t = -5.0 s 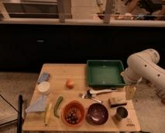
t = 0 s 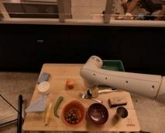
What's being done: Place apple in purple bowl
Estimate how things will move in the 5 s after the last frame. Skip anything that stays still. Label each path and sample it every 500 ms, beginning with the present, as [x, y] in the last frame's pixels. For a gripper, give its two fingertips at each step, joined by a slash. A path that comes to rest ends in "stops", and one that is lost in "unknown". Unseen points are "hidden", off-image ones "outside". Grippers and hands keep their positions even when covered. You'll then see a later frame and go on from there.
robot's right gripper: [96, 97]/[86, 82] [94, 97]/[84, 83] [93, 97]/[83, 83] [93, 96]/[83, 82] [92, 95]/[82, 82] [92, 95]/[81, 82] [91, 94]/[81, 81] [90, 93]/[79, 81] [88, 92]/[78, 80] [87, 91]/[76, 80] [86, 90]/[75, 80]

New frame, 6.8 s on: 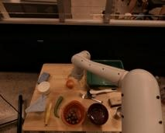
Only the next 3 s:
robot's right gripper: [81, 89]/[69, 79] [79, 88]/[67, 79] [78, 88]/[65, 80] [77, 89]/[64, 81] [74, 88]/[67, 84] [71, 86]/[70, 85] [71, 86]/[70, 85]

